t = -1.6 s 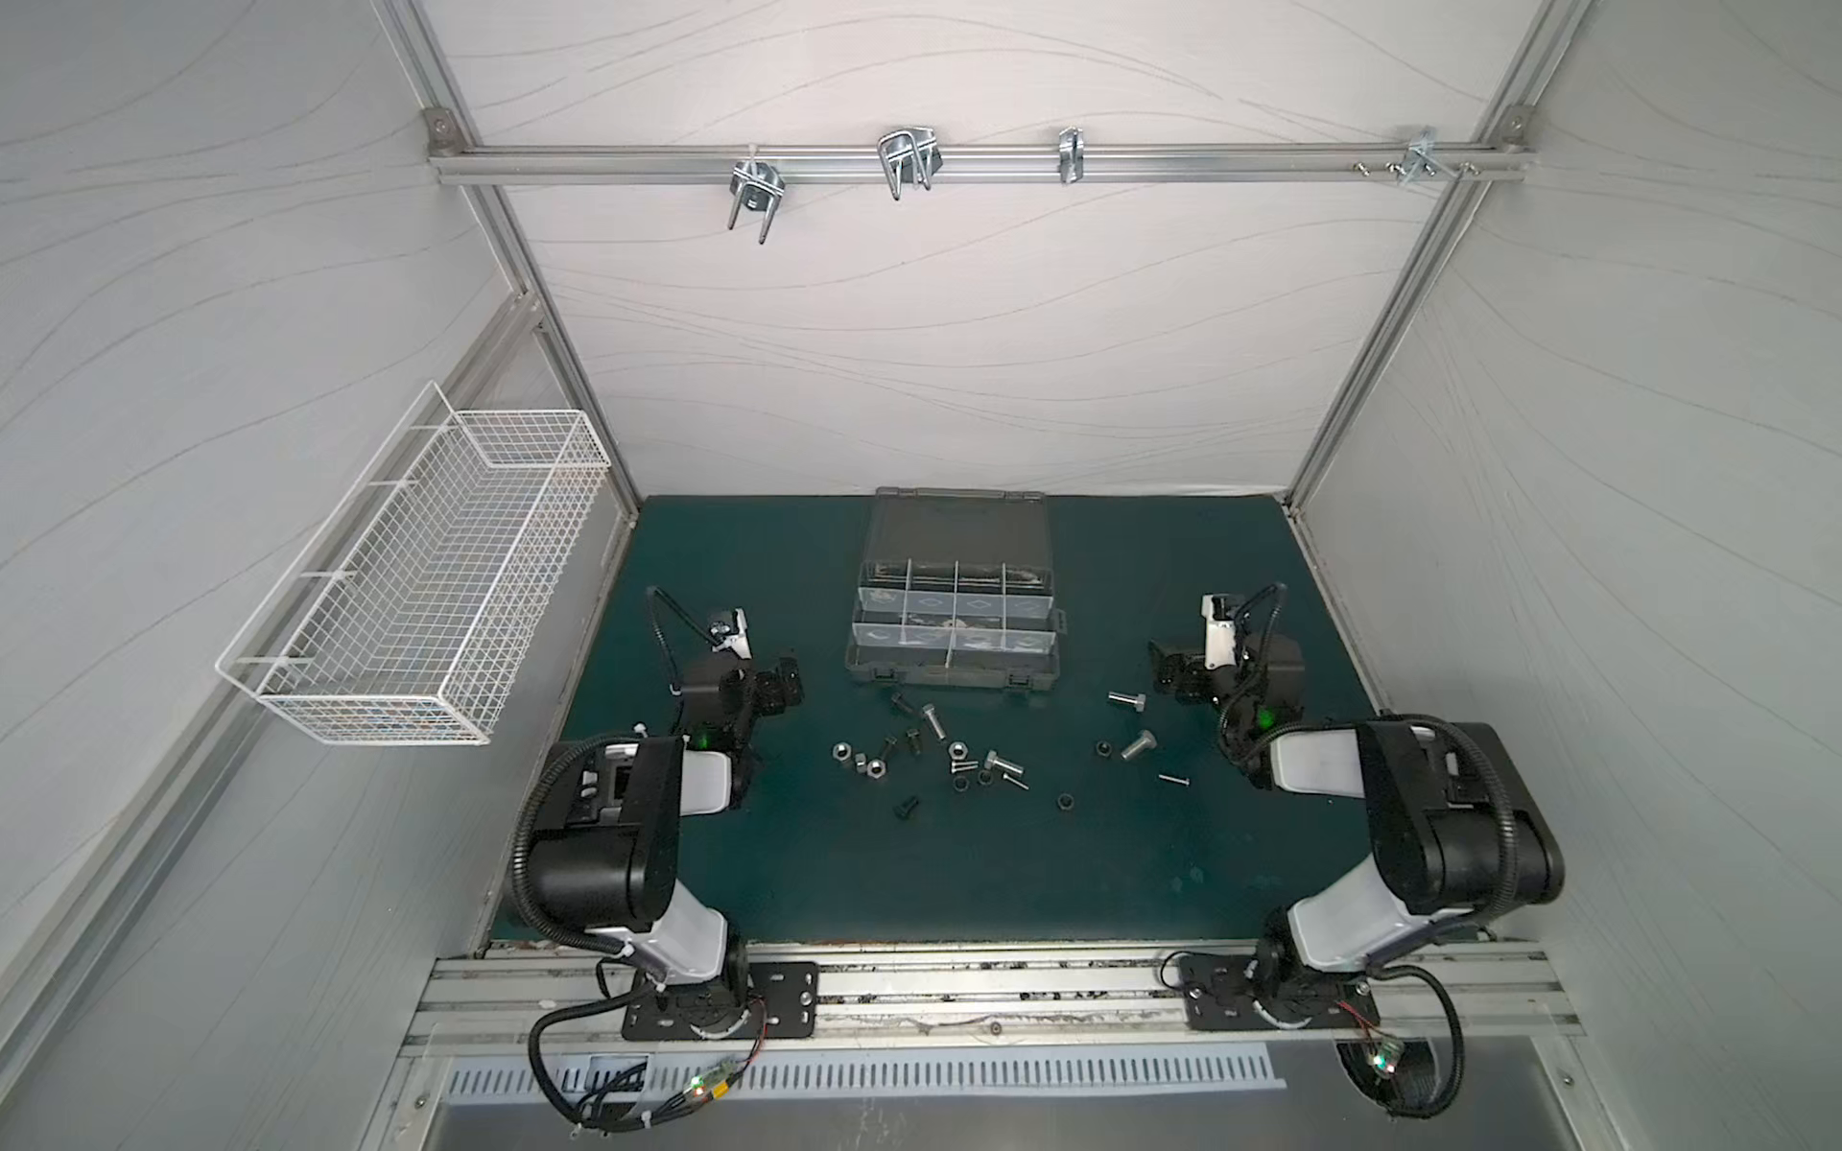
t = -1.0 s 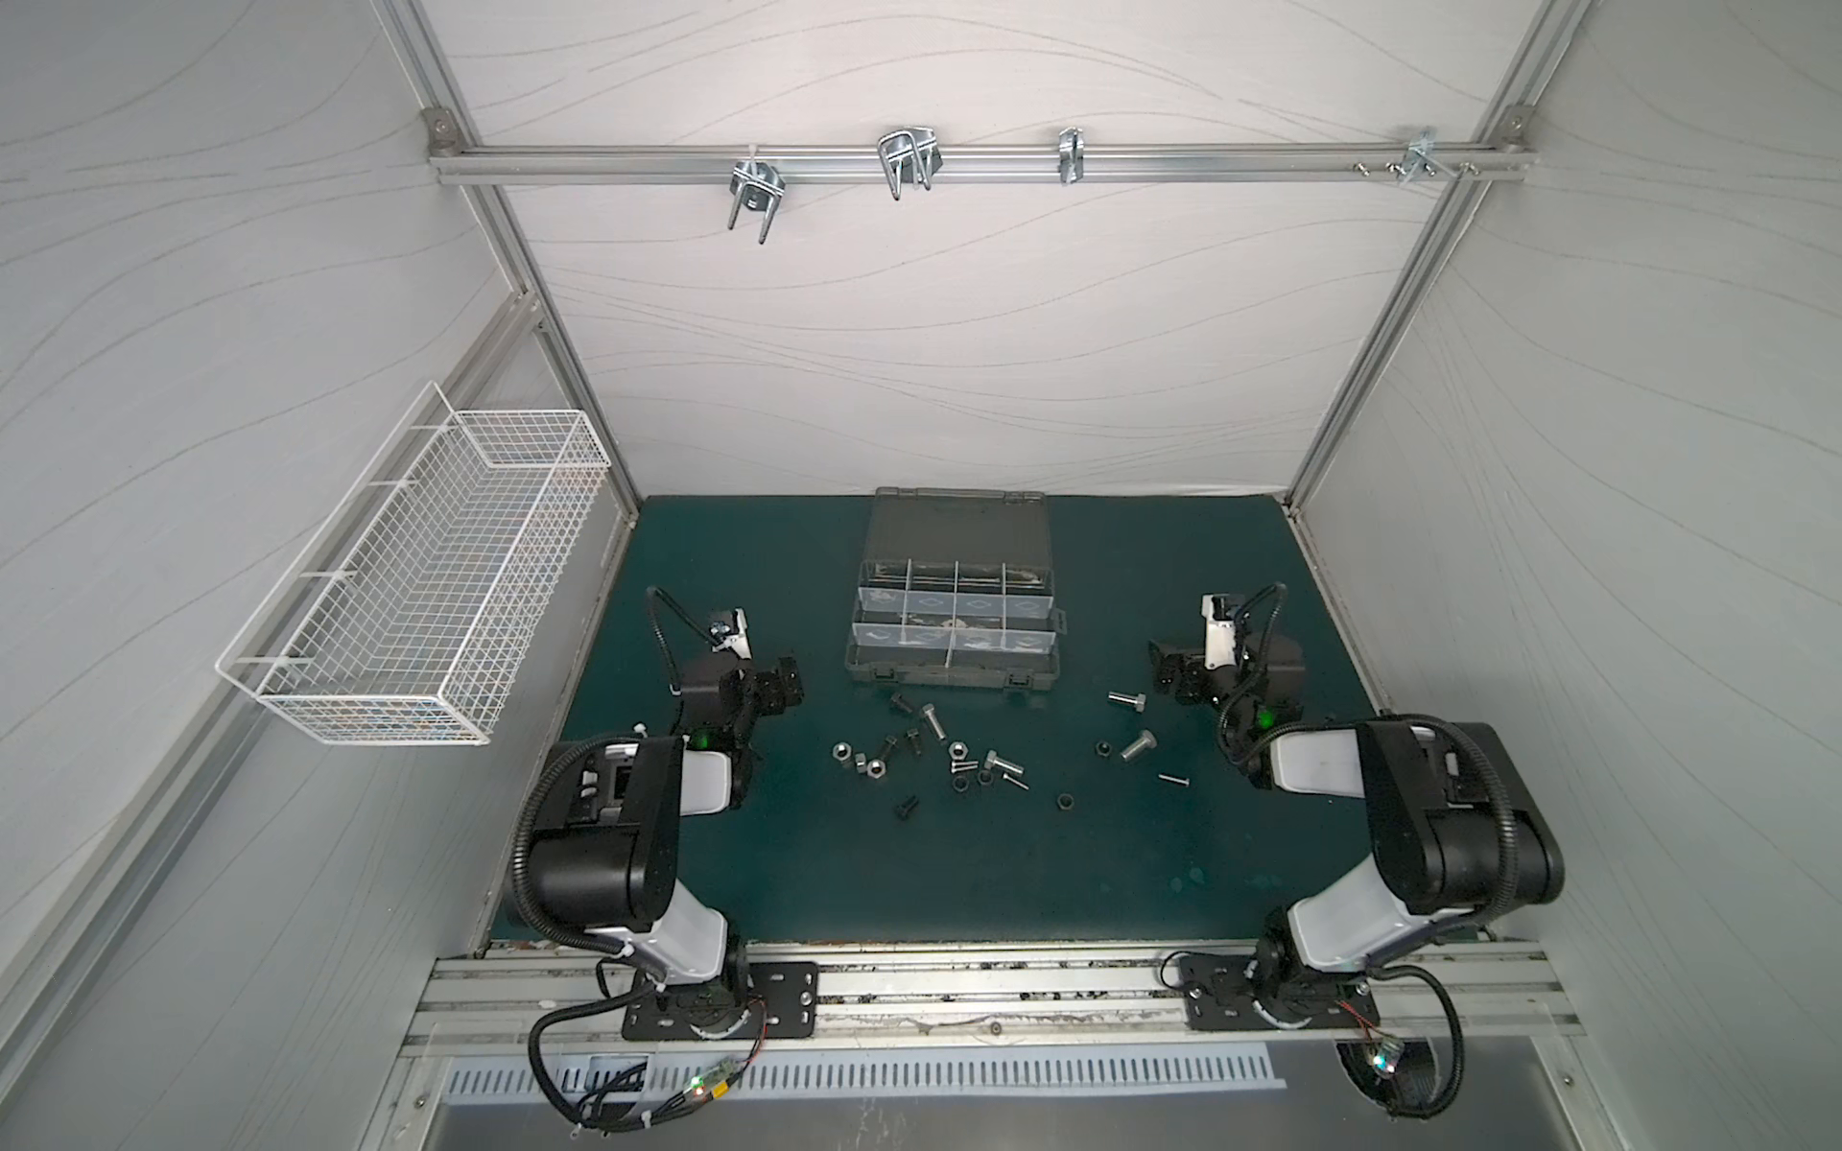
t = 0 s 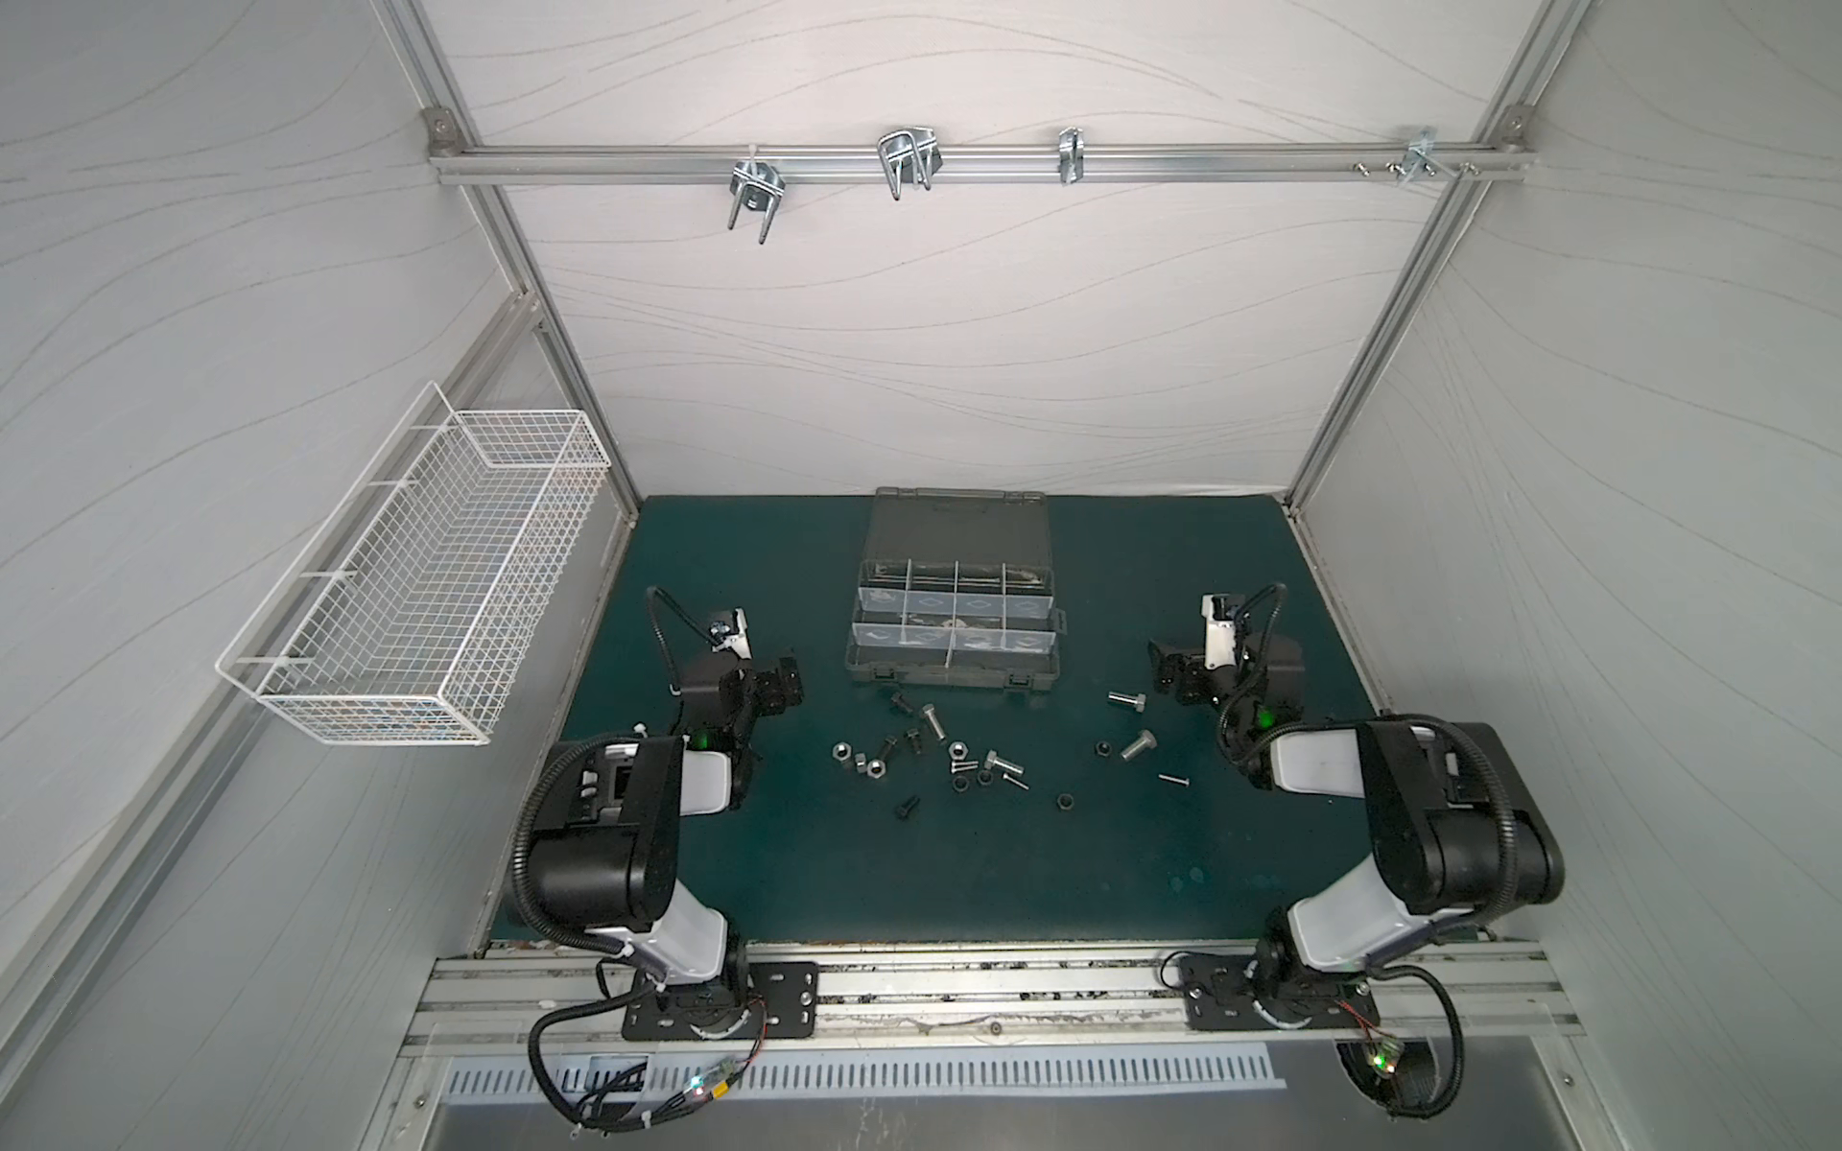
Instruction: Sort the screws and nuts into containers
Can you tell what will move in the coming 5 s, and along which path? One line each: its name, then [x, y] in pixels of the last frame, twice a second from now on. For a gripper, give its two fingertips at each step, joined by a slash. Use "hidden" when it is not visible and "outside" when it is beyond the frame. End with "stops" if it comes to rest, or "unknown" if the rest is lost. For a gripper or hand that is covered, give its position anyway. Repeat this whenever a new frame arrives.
left gripper: [797, 668]/[800, 696] [782, 663]/[792, 693] [767, 658]/[783, 691] [751, 653]/[774, 688] [756, 656]/[779, 689] stops
right gripper: [1151, 650]/[1154, 688] [1143, 664]/[1142, 703] [1134, 677]/[1129, 718] [1125, 691]/[1117, 734] [1109, 689]/[1103, 726] [1103, 669]/[1094, 701] [1104, 676]/[1099, 702] [1108, 684]/[1105, 702] [1089, 671]/[1086, 689] [1044, 641]/[1041, 658] [1013, 642]/[1011, 659]

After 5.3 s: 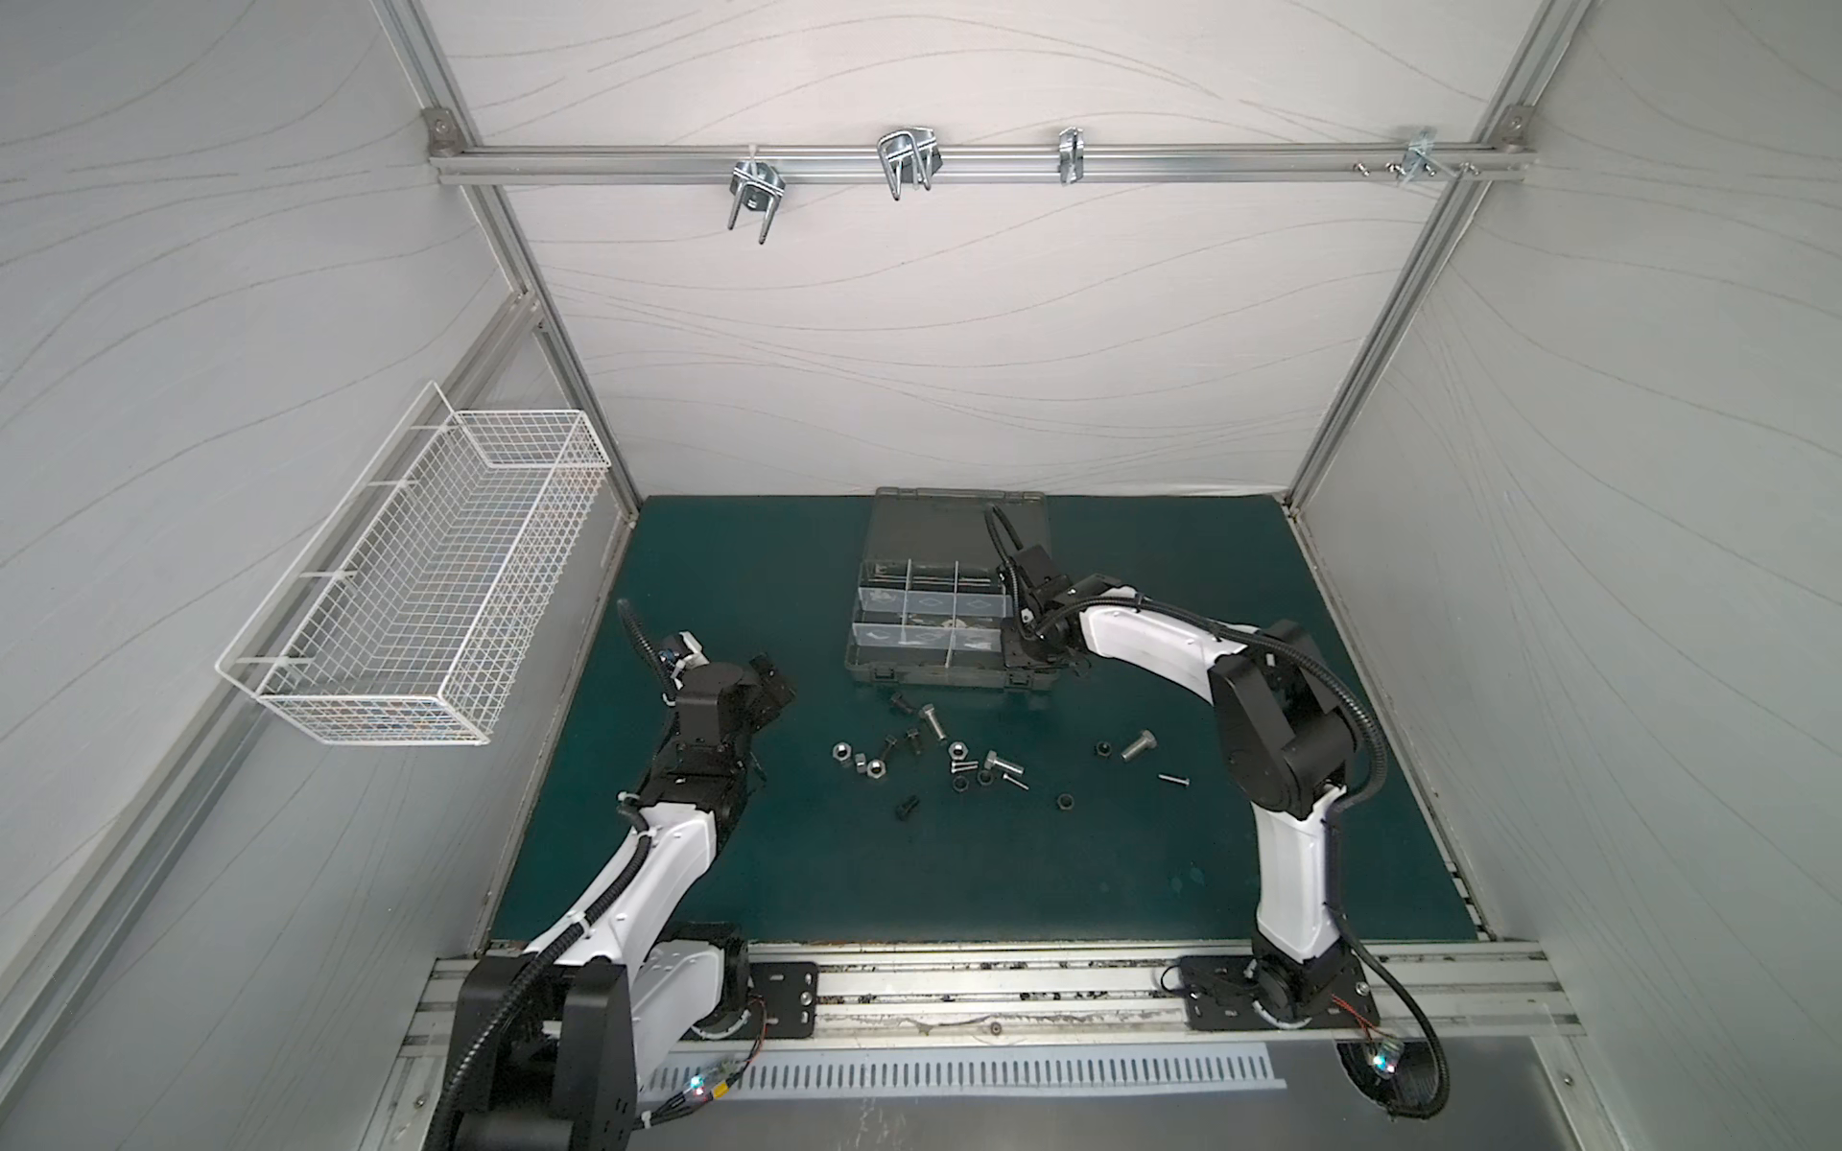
silver hex bolt: [1137, 745] [1137, 745] [1137, 745] [1137, 745] [1137, 745] [1137, 745] [1128, 745] [1111, 716] hidden hidden hidden
right gripper: [1007, 650]/[1007, 668] [1019, 649]/[1021, 679] [1062, 670]/[1061, 704] [1108, 711]/[1102, 748] [1117, 722]/[1111, 754] [1114, 728]/[1108, 754] [1108, 728]/[1105, 745] [1094, 702]/[1091, 719] [1024, 649]/[1031, 667] [992, 639]/[1003, 656] [983, 646]/[994, 663]

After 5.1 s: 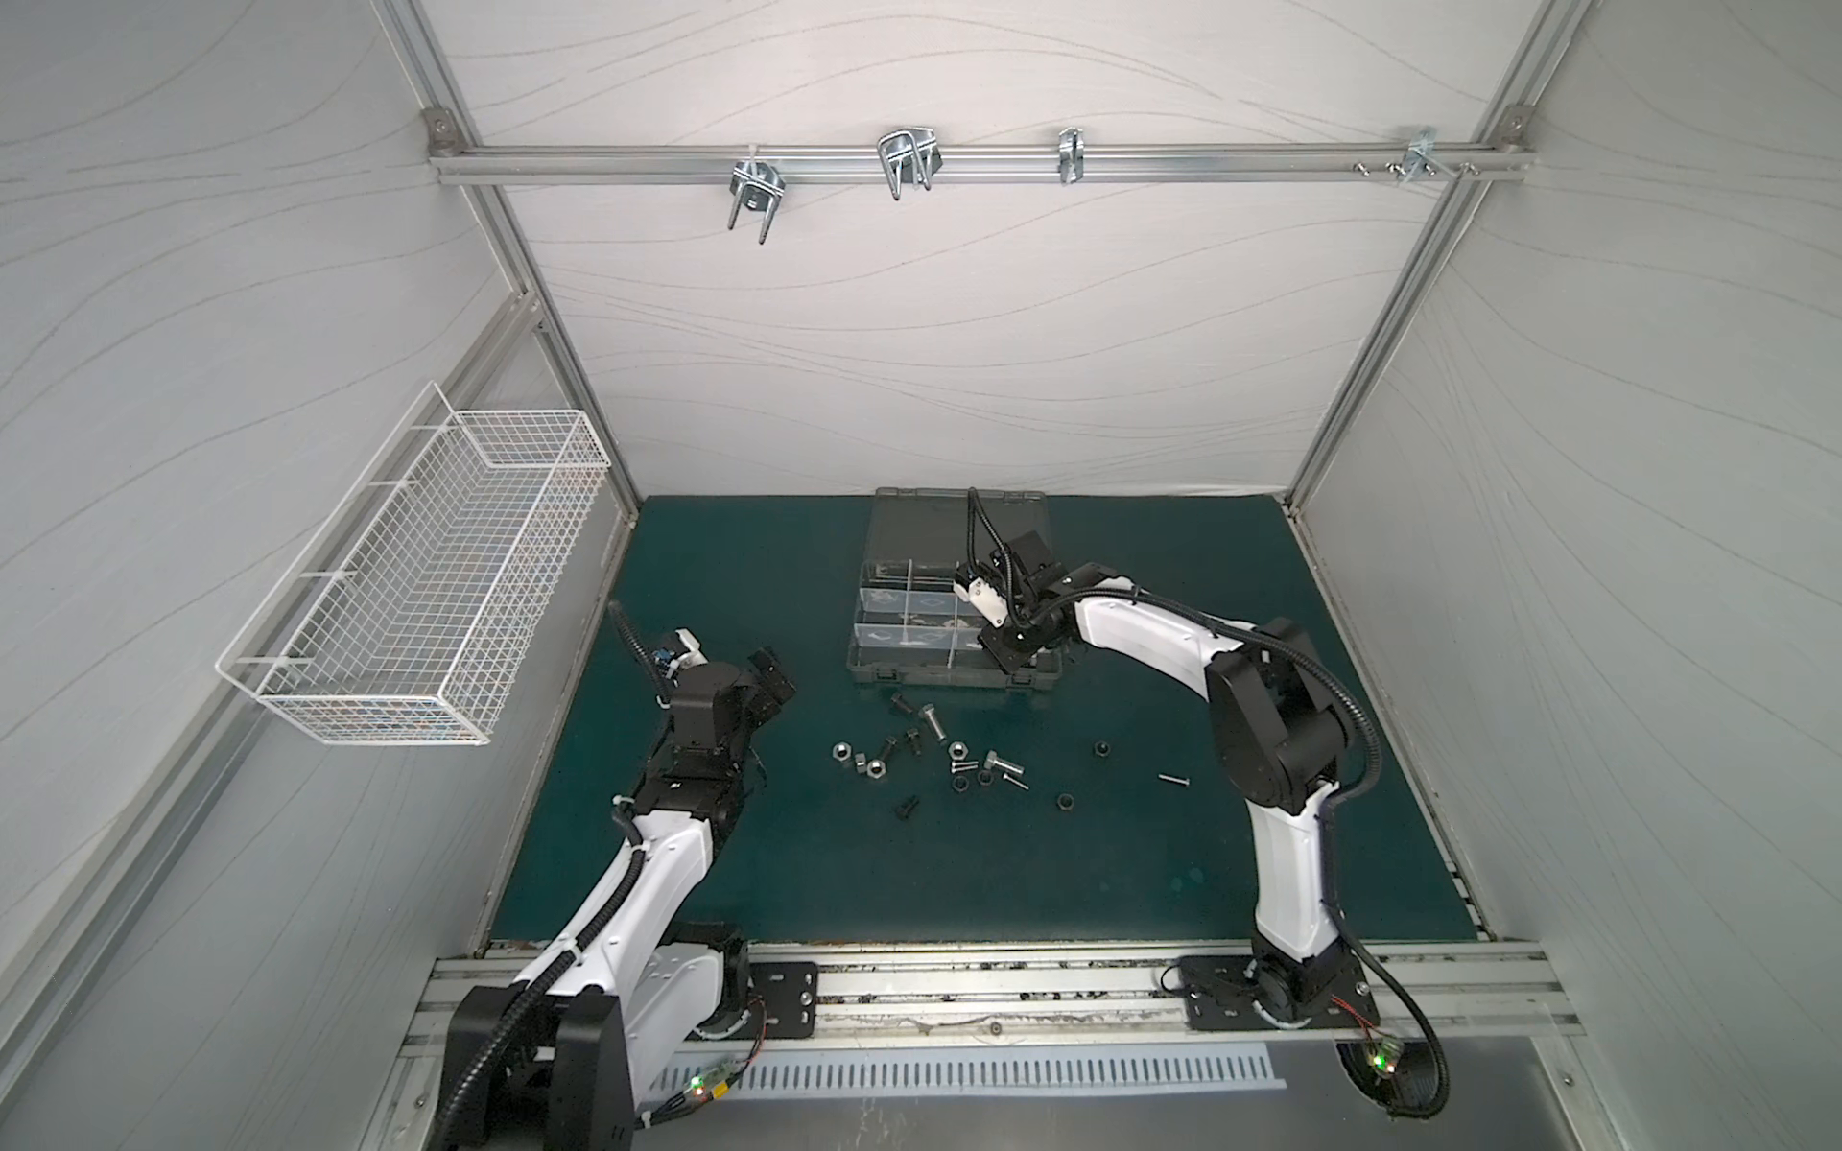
right gripper: [981, 647]/[993, 665] [975, 647]/[993, 669] [969, 653]/[991, 681] [950, 687]/[973, 719] [926, 719]/[946, 745] [924, 718]/[938, 735] [930, 707]/[944, 724] [970, 658]/[985, 676] stops

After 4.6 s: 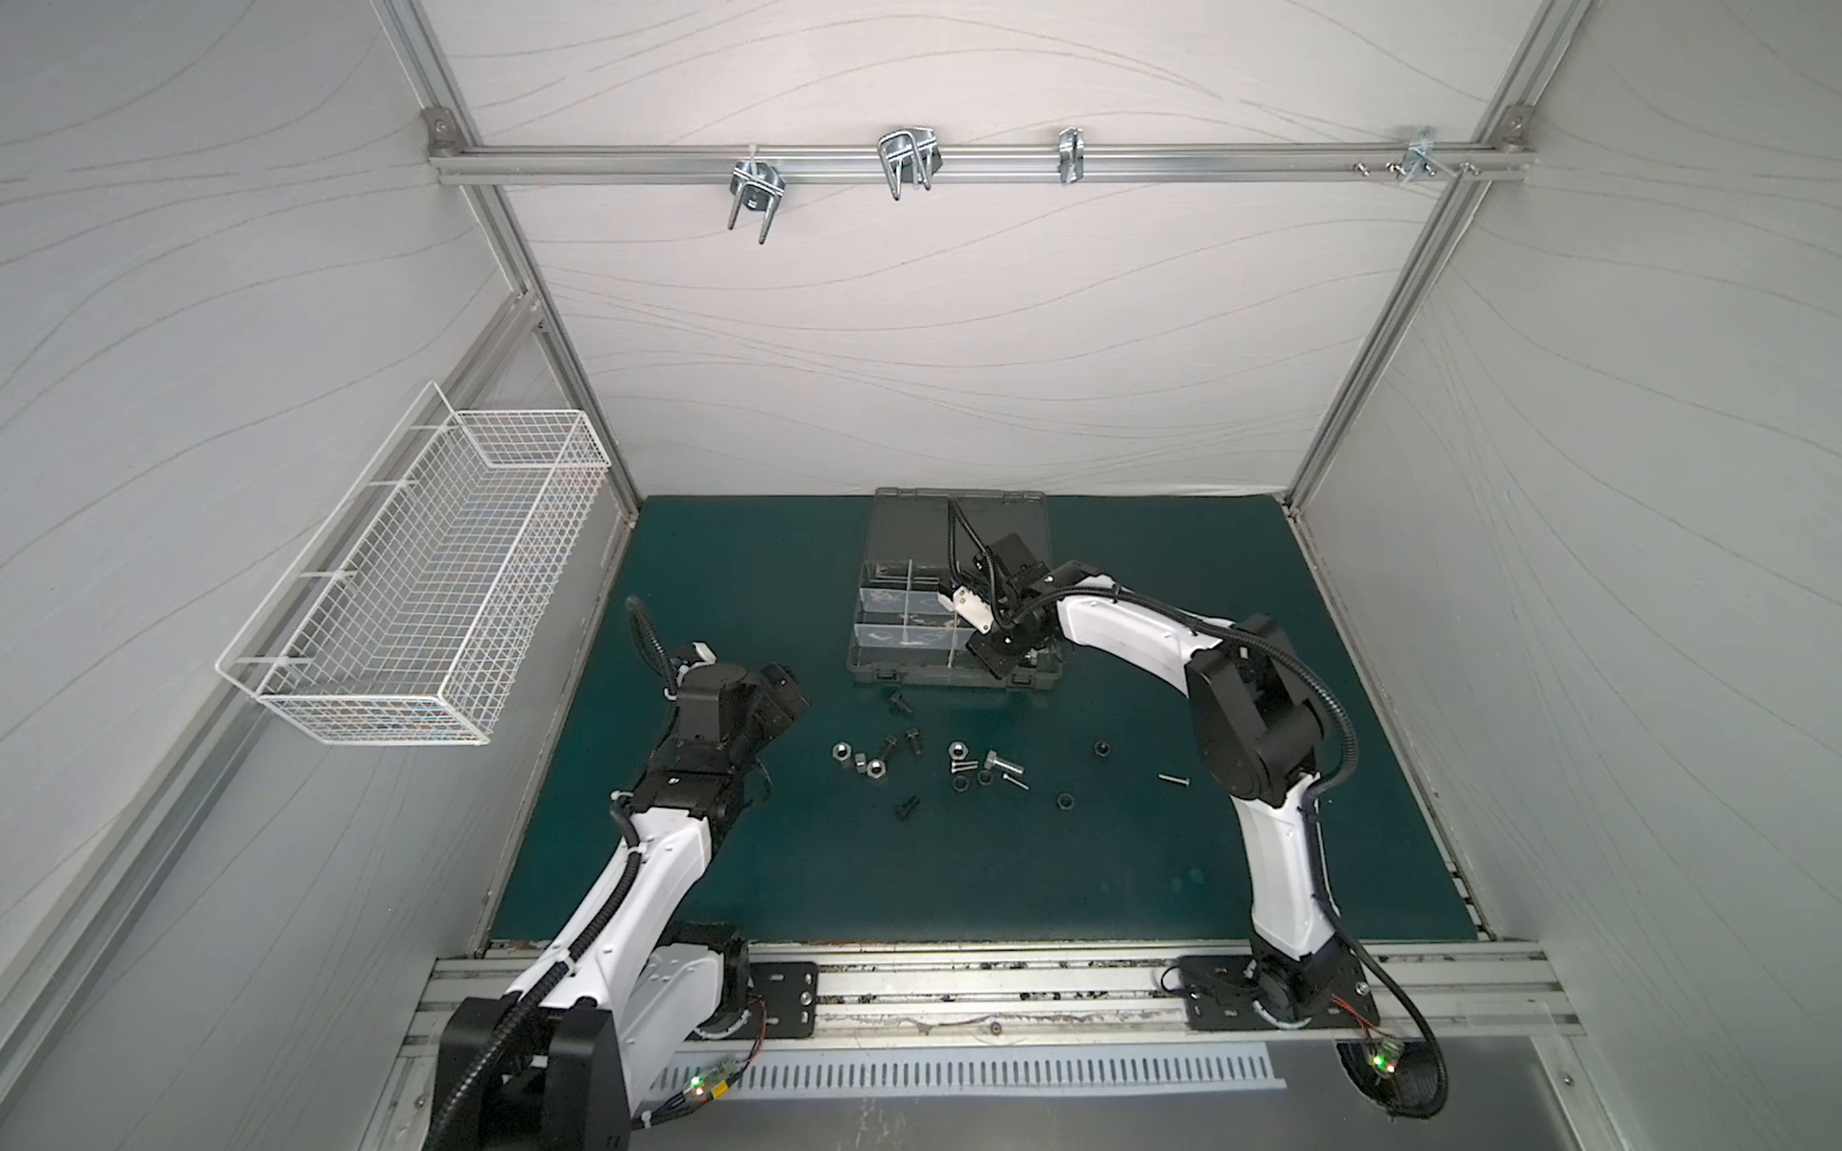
left gripper: [789, 668]/[809, 702] [789, 668]/[809, 702] [789, 668]/[809, 702] [789, 668]/[809, 702] [791, 668]/[812, 702] [809, 670]/[829, 706] [832, 676]/[852, 714] stops
right gripper: [970, 653]/[984, 668] [975, 642]/[993, 662] [980, 632]/[1001, 656] [996, 664]/[1019, 694] [1007, 720]/[1031, 755] [998, 754]/[1024, 787] [1000, 761]/[1024, 791] [994, 760]/[1016, 786] [991, 756]/[1010, 778] [993, 754]/[1007, 771] [990, 745]/[1004, 763]

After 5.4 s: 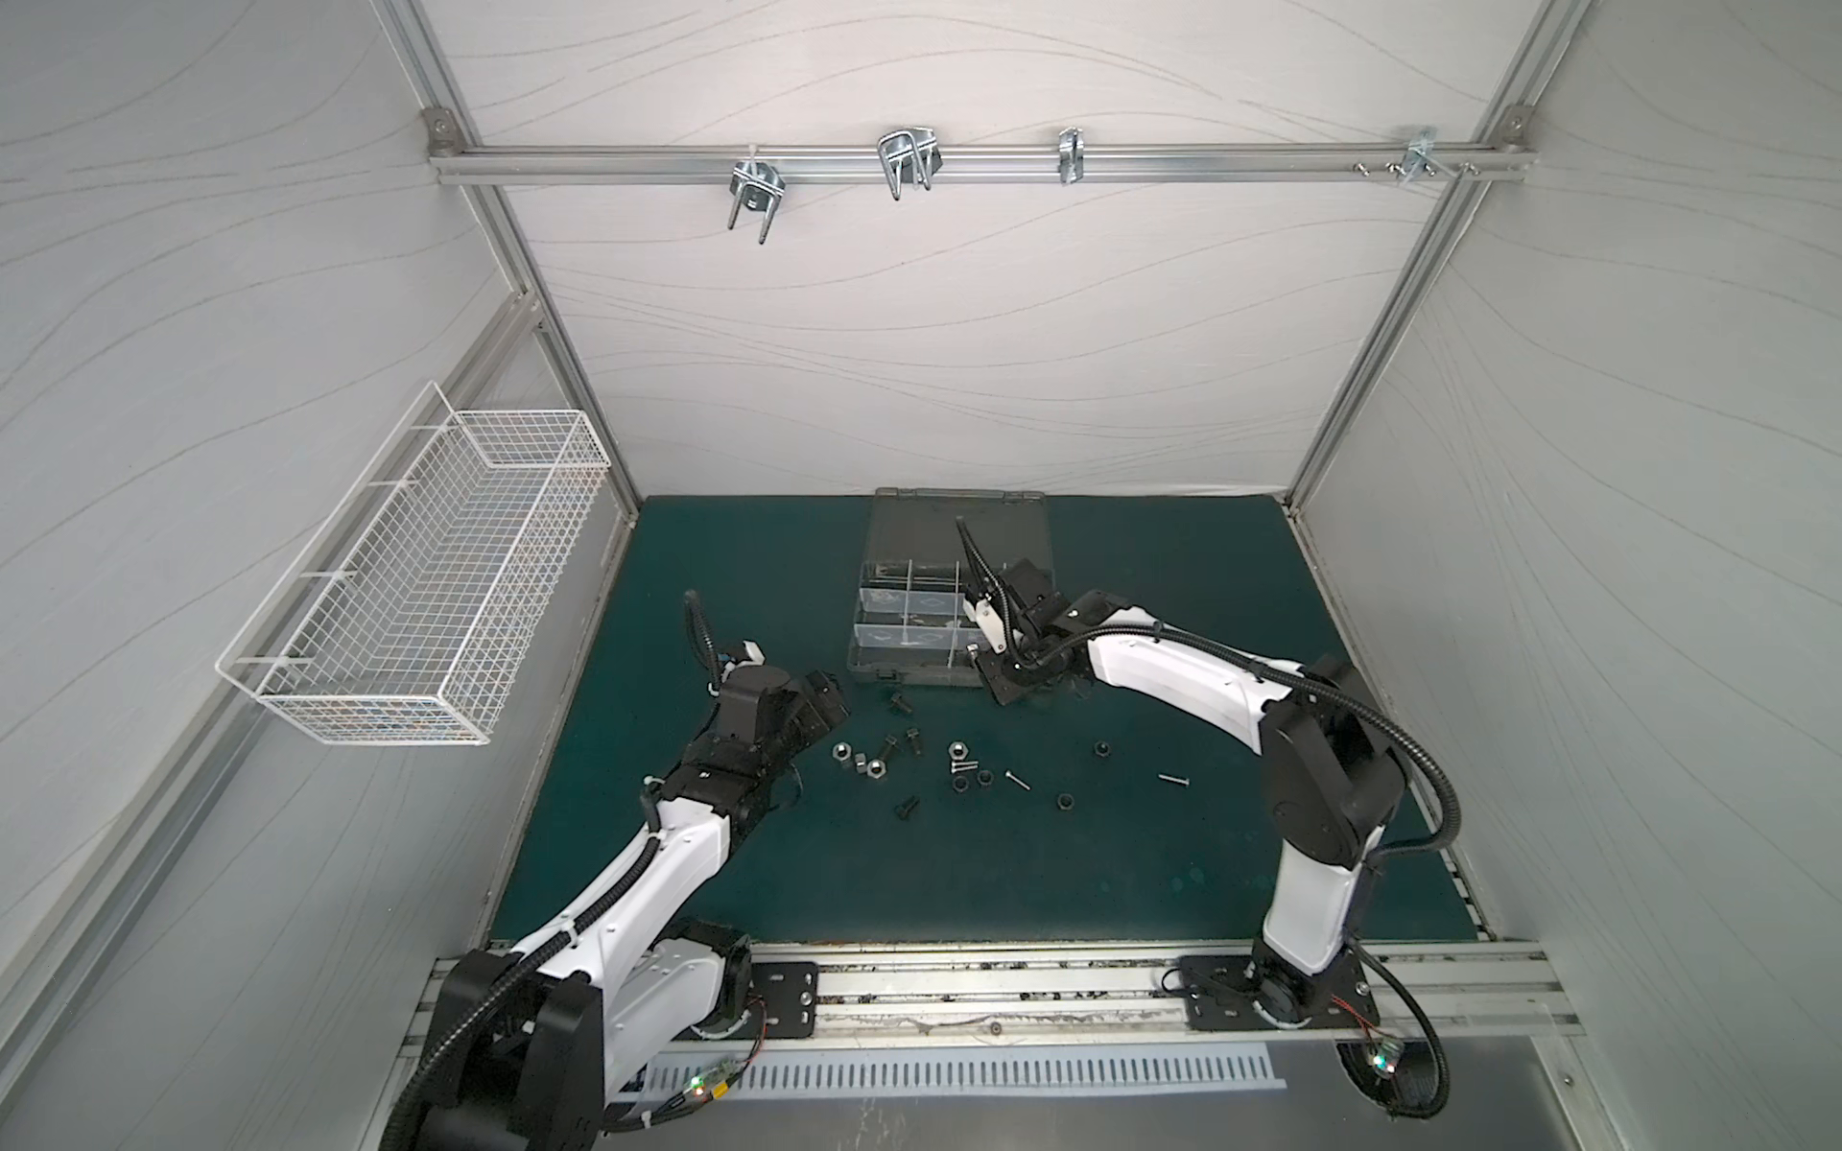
left gripper: [829, 676]/[849, 714] [829, 676]/[849, 714] [829, 676]/[849, 714] [825, 672]/[845, 710] [821, 668]/[841, 707] [822, 662]/[841, 703] [863, 669]/[873, 714] [915, 693]/[918, 742] [913, 720]/[913, 759] [915, 730]/[915, 760] [912, 737]/[912, 763]
right gripper: [984, 688]/[999, 705] [987, 645]/[1001, 662] [981, 656]/[996, 673] [981, 652]/[1004, 676] [988, 640]/[1011, 666] [996, 632]/[1019, 662] [1025, 644]/[1040, 683] [1065, 659]/[1068, 708] [1075, 657]/[1077, 705] stops

